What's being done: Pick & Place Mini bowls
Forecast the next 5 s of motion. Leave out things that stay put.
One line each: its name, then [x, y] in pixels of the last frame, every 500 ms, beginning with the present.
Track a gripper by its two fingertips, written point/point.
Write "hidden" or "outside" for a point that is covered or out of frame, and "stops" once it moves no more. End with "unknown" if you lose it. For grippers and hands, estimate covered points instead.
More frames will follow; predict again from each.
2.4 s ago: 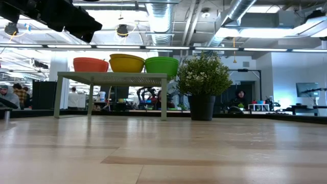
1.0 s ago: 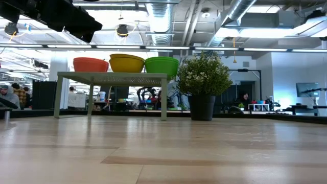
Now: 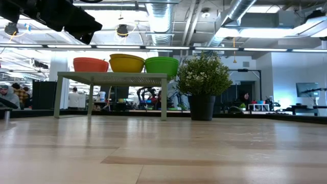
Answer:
yellow bowl with patterned interior: hidden hidden hidden hidden hidden hidden hidden hidden [196, 45] [171, 37] [140, 27]
robot's left gripper: [99, 26]/[92, 22] [99, 27]/[92, 22] [99, 27]/[92, 22] [99, 27]/[92, 22] [98, 28]/[92, 23] [98, 28]/[92, 23] [98, 28]/[92, 23] [98, 28]/[92, 23] [87, 37]/[80, 32] [81, 7]/[73, 1] [79, 3]/outside
robot's right gripper: outside outside outside outside outside outside outside outside [247, 63]/[247, 64] [159, 12]/[159, 13] [145, 25]/[146, 25]

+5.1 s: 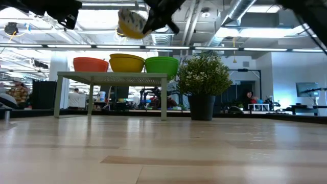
yellow bowl with patterned interior: [133, 25] [134, 45] [134, 47] [132, 49] [130, 50] [129, 55] stops
robot's left gripper: [79, 5]/outside [80, 8]/[73, 3] [80, 8]/[73, 3] [80, 7]/[73, 1] [80, 7]/[73, 1] [80, 7]/[73, 1] [80, 7]/[73, 2] [80, 8]/[73, 2] [81, 12]/[73, 6] [85, 12]/[78, 5] [79, 2]/outside
robot's right gripper: [144, 32]/[144, 32] [144, 53]/[144, 53] [146, 54]/[146, 55] [142, 55]/[142, 56] [140, 56]/[140, 57] [139, 55]/[140, 57] [138, 54]/[141, 57] [134, 47]/[139, 52] [140, 5]/[143, 12] outside outside

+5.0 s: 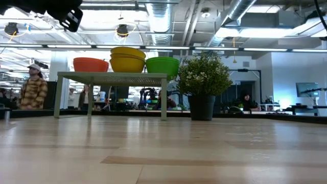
orange bowl: hidden hidden hidden hidden hidden hidden hidden hidden [181, 36] [135, 46] [112, 59]
robot's left gripper: [79, 2]/outside outside outside outside outside outside outside outside outside [93, 6]/outside [94, 32]/[84, 26]
robot's right gripper: outside outside [245, 30]/[244, 40] outside outside outside outside outside [186, 19]/[186, 19] [144, 46]/[144, 46] [123, 56]/[123, 56]

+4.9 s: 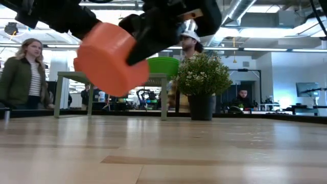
orange bowl: [113, 59] [108, 59] [108, 63] [101, 54] [92, 41] [88, 27] [85, 26] [86, 44] [92, 54] [92, 55] [91, 60]
robot's left gripper: [95, 25]/[85, 19] [90, 43]/[80, 38] [77, 47]/[77, 46] [72, 44]/[72, 44] [69, 29]/[69, 29] [78, 13]/[78, 13] [81, 18]/[81, 18] [85, 38]/[85, 38] [91, 47]/[91, 47] [93, 49]/[93, 49] [93, 51]/[93, 50]
robot's right gripper: [127, 61]/[127, 61] [125, 50]/[124, 50] [117, 45]/[113, 47] [123, 1]/[119, 10] [161, 29]/[158, 33] outside/[172, 3] [179, 32]/[178, 35] [173, 46]/[172, 48] [172, 46]/[172, 48] [173, 44]/[172, 46] [173, 43]/[173, 45]

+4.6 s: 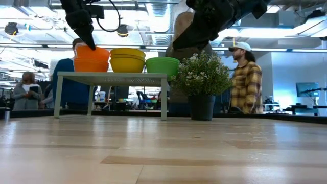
orange bowl: [92, 55] [91, 62] stops
robot's left gripper: [93, 49]/[93, 49] [93, 51]/[93, 50] [94, 34]/[93, 33] outside [86, 8]/[84, 5] [75, 12]/[73, 9] [81, 20]/[79, 17] [86, 27]/[85, 24] [86, 27]/[85, 24] [89, 41]/[87, 39] [90, 47]/[88, 44]
robot's right gripper: [173, 44]/[172, 46] [173, 43]/[173, 45] [173, 43]/[172, 45] [169, 44]/[169, 46] outside [218, 7]/[217, 10] [237, 17]/[235, 20] [254, 24]/[251, 27] [255, 33]/[253, 36] [254, 39]/[253, 41] [254, 39]/[253, 41]

